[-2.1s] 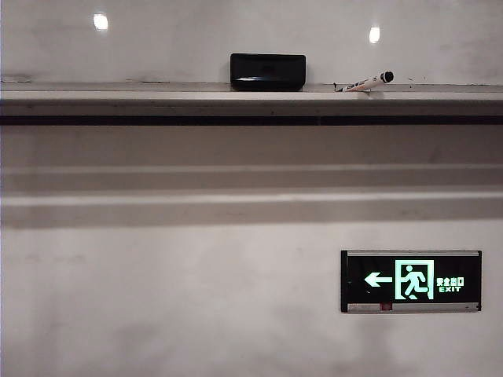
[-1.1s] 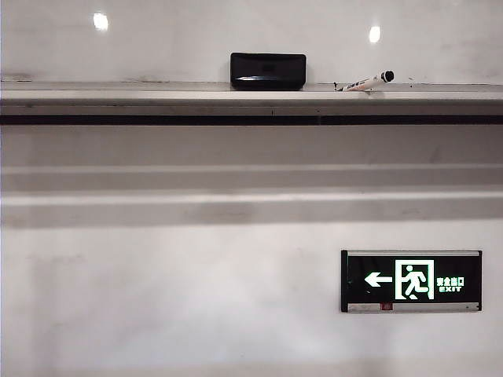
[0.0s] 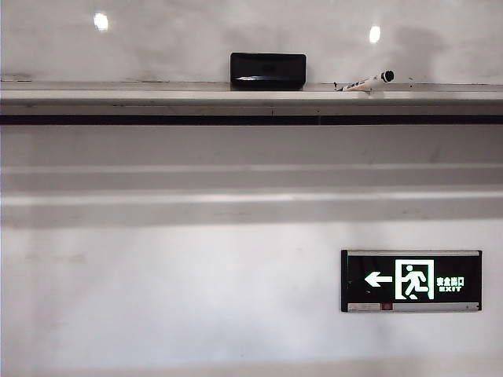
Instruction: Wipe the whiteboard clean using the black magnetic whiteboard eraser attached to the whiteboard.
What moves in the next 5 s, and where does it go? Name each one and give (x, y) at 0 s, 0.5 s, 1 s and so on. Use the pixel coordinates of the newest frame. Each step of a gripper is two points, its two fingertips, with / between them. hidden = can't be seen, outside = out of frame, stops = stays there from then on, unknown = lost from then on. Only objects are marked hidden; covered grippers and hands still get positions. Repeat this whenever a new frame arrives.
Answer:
black robot gripper: outside outside outside (276, 45)/(266, 21) (273, 86)/(261, 54) (279, 92)/(270, 60) (278, 88)/(274, 55) (274, 91)/(267, 54) (275, 91)/(268, 53) (281, 90)/(280, 53) (284, 93)/(283, 55)

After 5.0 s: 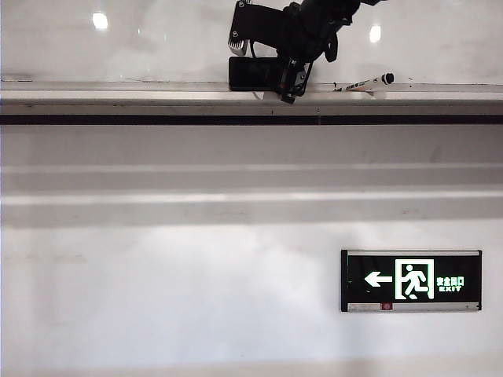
black whiteboard eraser: (266, 74) (265, 73) (263, 72) (264, 65) (270, 38) (280, 0) hidden hidden hidden hidden hidden
black robot gripper: (284, 93)/(283, 55) (282, 93)/(282, 56) (276, 93)/(278, 58) (270, 86)/(280, 52) (265, 54)/(281, 30) (263, 8)/(281, 0) outside outside outside outside outside

